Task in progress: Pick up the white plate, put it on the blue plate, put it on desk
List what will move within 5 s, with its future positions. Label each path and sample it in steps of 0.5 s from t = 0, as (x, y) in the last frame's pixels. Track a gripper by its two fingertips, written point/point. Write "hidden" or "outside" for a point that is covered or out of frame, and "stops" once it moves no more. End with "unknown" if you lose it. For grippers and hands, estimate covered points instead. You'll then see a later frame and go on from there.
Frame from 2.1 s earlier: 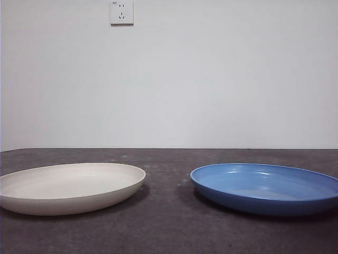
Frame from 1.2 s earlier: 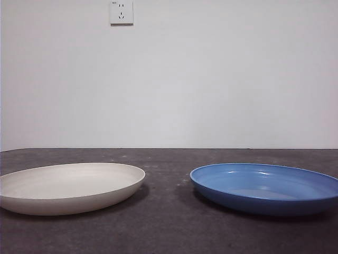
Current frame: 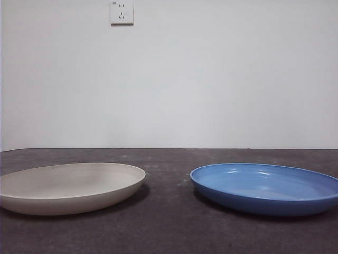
white plate: (71, 189) (71, 189) (71, 189) (71, 189) (71, 189) (71, 189) (71, 189) (71, 189) (71, 189) (72, 189) (73, 182)
left gripper: outside outside outside outside (0, 50)/(39, 28) (0, 113)/(41, 91) (0, 145)/(46, 123) (0, 169)/(53, 147) (0, 179)/(54, 157) (9, 176)/(27, 176) (11, 183)/(19, 184)

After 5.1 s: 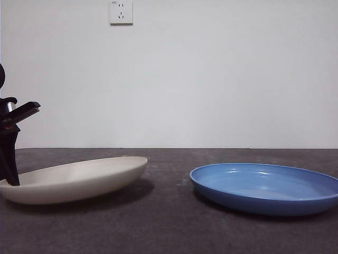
white plate: (73, 180) (94, 157) (151, 131) (222, 138) (251, 156) (262, 171) (266, 178) stops
left gripper: (12, 184)/(17, 186) (31, 154)/(38, 155) (87, 129)/(95, 129) (153, 132)/(160, 132) (179, 146)/(186, 147) (190, 156)/(197, 159) (194, 164)/(202, 167) (195, 163)/(206, 166) (190, 151)/(217, 145) (183, 137)/(231, 116) (180, 73)/(227, 42)

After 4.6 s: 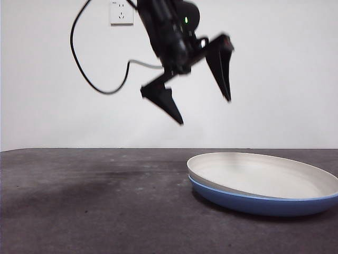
white plate: (264, 179) (264, 179) (264, 179) (264, 179) (264, 179) (264, 179) (264, 179) (264, 179) (264, 179) (263, 180) (259, 169)
blue plate: (265, 189) (265, 189) (265, 189) (265, 189) (265, 189) (265, 189) (265, 189) (265, 189) (265, 189) (264, 190) (260, 179)
left gripper: (183, 124)/(230, 102) (180, 59)/(227, 25) outside outside outside outside outside outside outside outside outside
right gripper: outside outside outside outside outside (322, 36)/(337, 57) (297, 98)/(337, 118) (290, 146)/(337, 165) (293, 162)/(334, 175) (306, 178)/(330, 183) (316, 173)/(324, 174)

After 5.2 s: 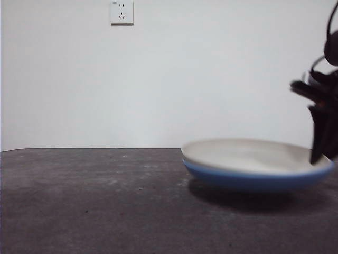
white plate: (256, 161) (206, 129) (165, 167) (164, 174) (164, 177) stops
blue plate: (258, 169) (208, 137) (166, 174) (166, 181) (165, 185) stops
right gripper: (313, 164)/(321, 164) (262, 135)/(272, 136) (224, 170)/(234, 169) (219, 174)/(233, 178) (214, 155)/(249, 170) (215, 129)/(270, 150) outside outside outside outside outside

